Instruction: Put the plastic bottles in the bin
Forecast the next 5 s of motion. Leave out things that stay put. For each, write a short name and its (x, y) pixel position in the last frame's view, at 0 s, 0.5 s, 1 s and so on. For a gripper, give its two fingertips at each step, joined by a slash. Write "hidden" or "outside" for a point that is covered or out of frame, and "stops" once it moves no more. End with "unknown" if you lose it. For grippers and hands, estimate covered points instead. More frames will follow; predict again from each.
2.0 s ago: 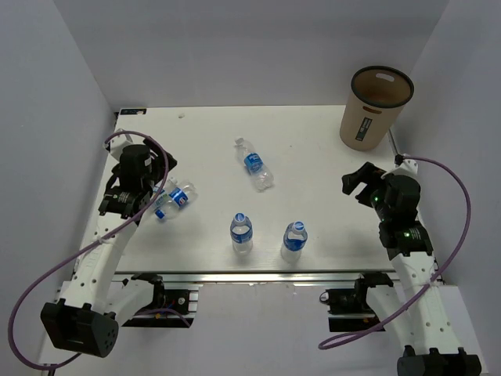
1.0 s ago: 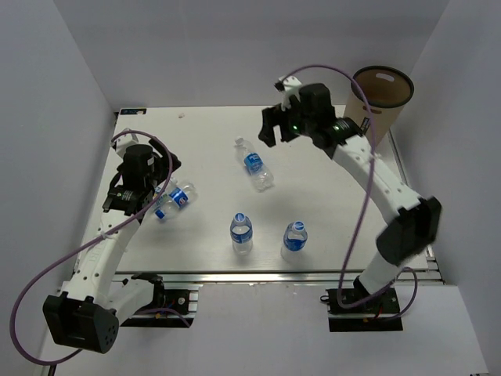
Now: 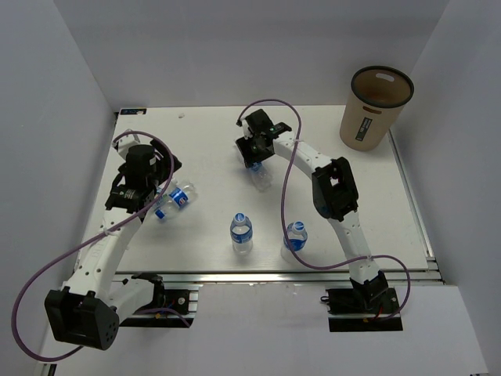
clear bottle with white cap and blue label: (254, 165) (254, 151) (380, 37) (392, 56) (378, 101) (386, 103) (383, 104) (385, 103) (387, 103) (386, 103) hidden
clear bottle with blue-white cap and blue label: (294, 241) (294, 241) (294, 241) (294, 241) (294, 241) (294, 241) (294, 241) (294, 237) (287, 205) hidden (385, 82)
robot's left gripper: (153, 173)/(174, 157) (152, 175)/(172, 159) (150, 177)/(170, 160) (148, 177)/(168, 160) (153, 175)/(173, 159) (162, 176)/(182, 160) (163, 176)/(183, 161) (162, 176)/(182, 161) (161, 177)/(181, 161) (157, 179)/(178, 163) (158, 175)/(178, 159)
robot's right gripper: (247, 166)/(258, 161) (249, 152)/(258, 148) (372, 30)/(387, 32) (383, 57)/(402, 62) (375, 56)/(403, 60) (275, 195)/(297, 183) (280, 227)/(303, 214) (286, 238)/(304, 227) (282, 203)/(297, 197) (344, 70)/(363, 72) (385, 70)/(400, 76)

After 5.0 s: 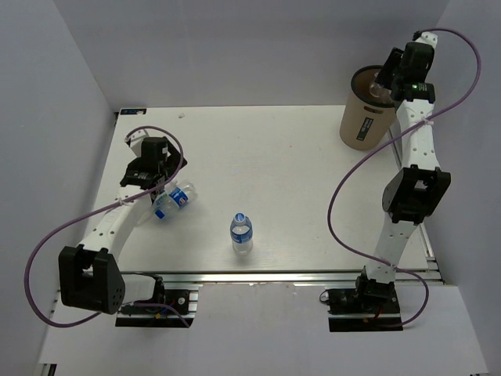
clear bottle with blue-white cap and blue label: (385, 82) (366, 94) (371, 103) stops
clear bottle with blue-white cap and blue label: (241, 233) (241, 233) (241, 233) (241, 233) (241, 232) (240, 230) (275, 171) (376, 62) (387, 80) (379, 85) (371, 85)
robot's left gripper: (158, 174)/(179, 159) (156, 174)/(176, 158) (159, 175)/(179, 159) (162, 188)/(182, 172) (162, 188)/(182, 172) (162, 188)/(182, 172) (164, 186)/(184, 171) (168, 174)/(189, 160) (168, 171)/(189, 158) (164, 180)/(185, 167) (157, 199)/(178, 184)
robot's right gripper: (381, 74)/(396, 80) (371, 71)/(395, 78) (278, 147)/(296, 131) (239, 230)/(244, 204) (224, 230)/(232, 207) (229, 225)/(236, 211) (273, 131)/(289, 124) (385, 33)/(405, 36) (386, 65)/(409, 71) (383, 61)/(409, 66) (387, 49)/(415, 54)

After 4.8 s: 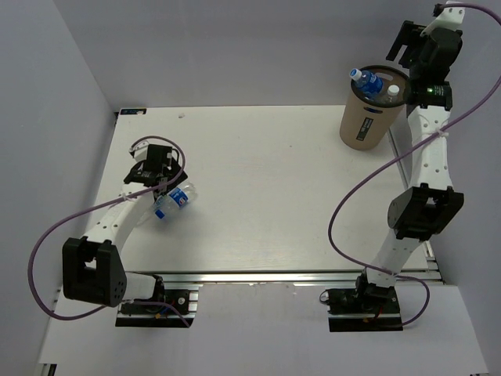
clear bottle with solid blue cap: (177, 199) (179, 197) (182, 194) (186, 190) (203, 181) (244, 189) (266, 193) (270, 182) (294, 145) (388, 56) (401, 80)
robot's left gripper: (158, 193)/(178, 178) (162, 201)/(182, 187) (170, 204)/(191, 193) (178, 203)/(195, 195) (191, 196)/(207, 190) (244, 194)/(258, 201) (255, 200)/(268, 209) (254, 195)/(268, 204) (235, 184)/(259, 190) (199, 167)/(224, 164) (163, 168)/(185, 157)
robot's right gripper: (398, 41)/(427, 47) (363, 72)/(387, 75) (359, 80)/(383, 81) (350, 98)/(372, 99) (323, 113)/(345, 109) (270, 180)/(282, 172) (262, 181)/(273, 176) (261, 179)/(270, 176) (292, 133)/(305, 133) (391, 37)/(413, 44) (410, 73)/(430, 78)

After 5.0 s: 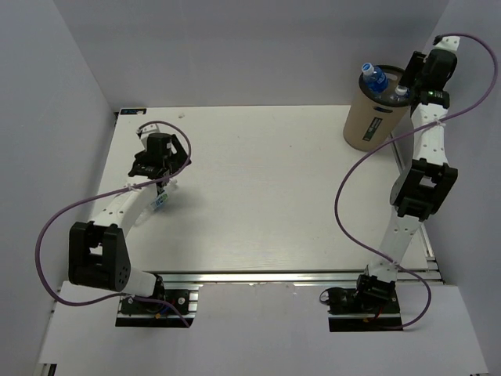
clear bottle with blue-white cap and blue label: (377, 81) (370, 89) stops
large clear bottle with green-blue label: (153, 201) (153, 201) (153, 201) (152, 200) (173, 215) (177, 218) (184, 221) (194, 208) (214, 202) (227, 214) (232, 217)
robot's left gripper: (161, 169)/(183, 158) (155, 175)/(176, 161) (148, 187)/(167, 171) (133, 193)/(151, 177) (165, 195)/(181, 181) (173, 200)/(193, 190) (179, 196)/(187, 193) (183, 186)/(191, 183) (223, 164)/(229, 166) (239, 175)/(246, 178) (242, 176)/(249, 178)
robot's right gripper: (409, 75)/(428, 80) (394, 77)/(419, 82) (406, 39)/(436, 42) (380, 56)/(406, 57) (373, 63)/(398, 63) (370, 70)/(394, 70) (370, 77)/(395, 78) (311, 115)/(332, 110) (254, 198)/(263, 185) (230, 200)/(240, 186) (225, 199)/(237, 188)

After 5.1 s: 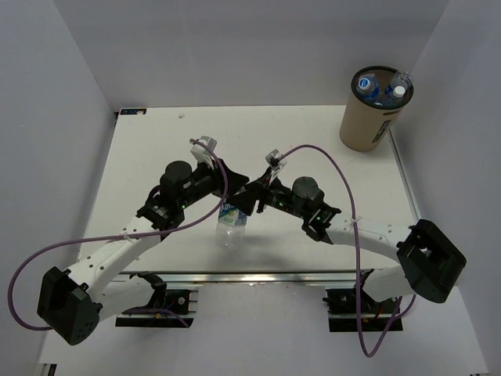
large clear bottle with green-blue label: (233, 217) (241, 208) (306, 136) (373, 47) (381, 59) (384, 67) (385, 74) (387, 75) (389, 72) stops
robot's left gripper: (242, 175)/(249, 178) (233, 161)/(253, 164) (209, 137)/(233, 133) (201, 143)/(223, 138) (197, 146)/(220, 140) (196, 146)/(219, 141) (193, 151)/(217, 145) (193, 154)/(216, 147) (194, 153)/(217, 147) (195, 153)/(218, 147) (190, 155)/(213, 148)
robot's right gripper: (227, 198)/(235, 190) (237, 189)/(247, 182) (317, 91)/(335, 91) (394, 10)/(417, 13) (394, 37)/(414, 39) (394, 46)/(414, 49) (395, 54)/(413, 60) (385, 70)/(406, 77) (385, 78)/(410, 85) (390, 69)/(418, 76) (386, 60)/(417, 66)

